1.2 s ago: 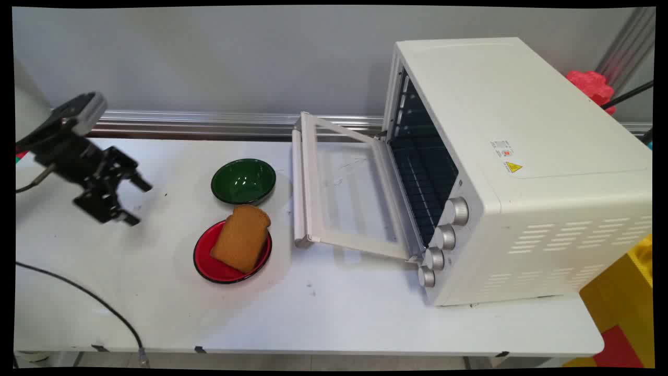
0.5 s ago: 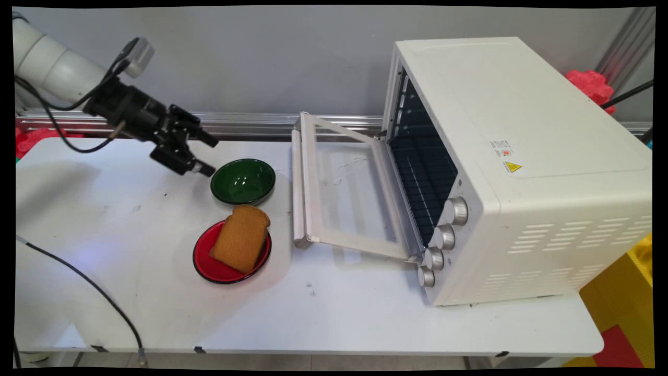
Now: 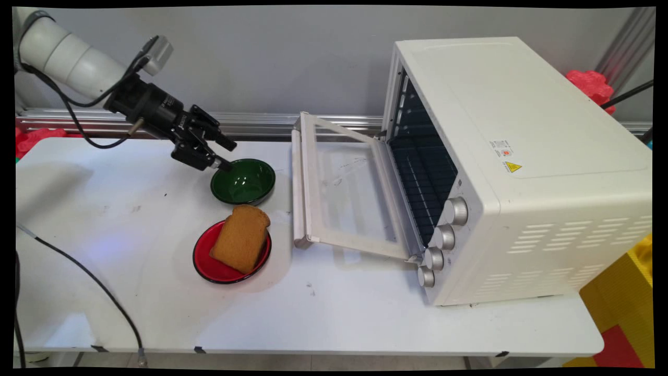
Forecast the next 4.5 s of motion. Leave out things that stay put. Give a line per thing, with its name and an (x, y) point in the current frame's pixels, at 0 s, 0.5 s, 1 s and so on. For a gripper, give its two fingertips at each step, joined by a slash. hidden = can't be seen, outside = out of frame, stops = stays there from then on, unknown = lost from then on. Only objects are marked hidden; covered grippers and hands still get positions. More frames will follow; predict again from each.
white-framed glass oven door: (348, 188) (348, 188) (348, 188) (348, 188) (348, 188) (348, 188) (349, 186) (356, 177) (372, 165) (403, 155)
black robot gripper: (234, 147)/(230, 168) (238, 158)/(235, 165) (249, 168)/(246, 172) (267, 179)/(264, 183) (284, 188)/(281, 192) (296, 190)/(293, 194) (306, 184)/(302, 188) (318, 168)/(315, 172) (334, 144)/(332, 148) (345, 128)/(343, 134)

